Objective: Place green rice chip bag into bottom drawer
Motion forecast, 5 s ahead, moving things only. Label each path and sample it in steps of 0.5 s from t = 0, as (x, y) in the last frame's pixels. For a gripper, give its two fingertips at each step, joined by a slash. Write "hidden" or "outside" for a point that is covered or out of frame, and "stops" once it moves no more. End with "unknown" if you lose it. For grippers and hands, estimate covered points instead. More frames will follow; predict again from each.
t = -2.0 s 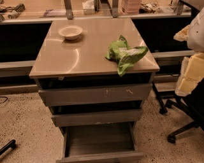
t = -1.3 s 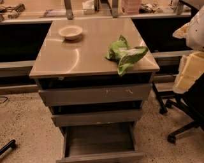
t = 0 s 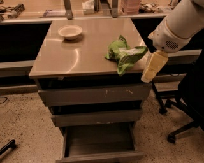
green rice chip bag: (125, 54) (125, 54) (125, 54) (125, 54) (125, 54) (125, 54) (125, 54) (125, 53) (125, 52) (124, 51) (121, 51)
robot gripper with yellow fingers: (145, 81)/(149, 37) (141, 79)/(148, 36) (132, 74)/(141, 35) (121, 66)/(132, 34) (117, 63)/(129, 36) (117, 62)/(128, 40) (116, 62)/(127, 44) (118, 61)/(127, 46) (120, 60)/(126, 48) (121, 59)/(125, 49) (120, 59)/(125, 47)

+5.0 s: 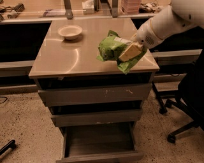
green rice chip bag: (121, 51) (121, 52) (118, 61) (121, 77) (123, 88) (123, 100) (124, 122) (122, 138) (121, 140) (115, 141) (110, 138)
robot gripper with yellow fingers: (120, 59)/(125, 47) (122, 60)/(125, 47) (124, 70)/(123, 53) (129, 86)/(125, 68) (131, 95)/(126, 79) (131, 107)/(126, 92) (131, 129)/(126, 115) (127, 146)/(124, 132) (127, 147)/(123, 133) (121, 147)/(117, 135) (115, 145)/(113, 134)

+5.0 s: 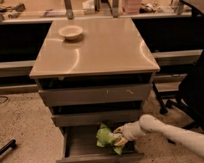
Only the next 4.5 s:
green rice chip bag: (110, 138) (110, 139) (110, 140) (109, 141) (107, 140) (106, 139) stops
robot gripper with yellow fingers: (115, 145)/(113, 134) (115, 146)/(112, 134) (114, 146)/(112, 135) (113, 147)/(111, 136) (111, 146)/(109, 135) (110, 145)/(109, 134) (109, 145)/(108, 134) (109, 145)/(108, 134) (108, 145)/(108, 134) (108, 144)/(108, 131)

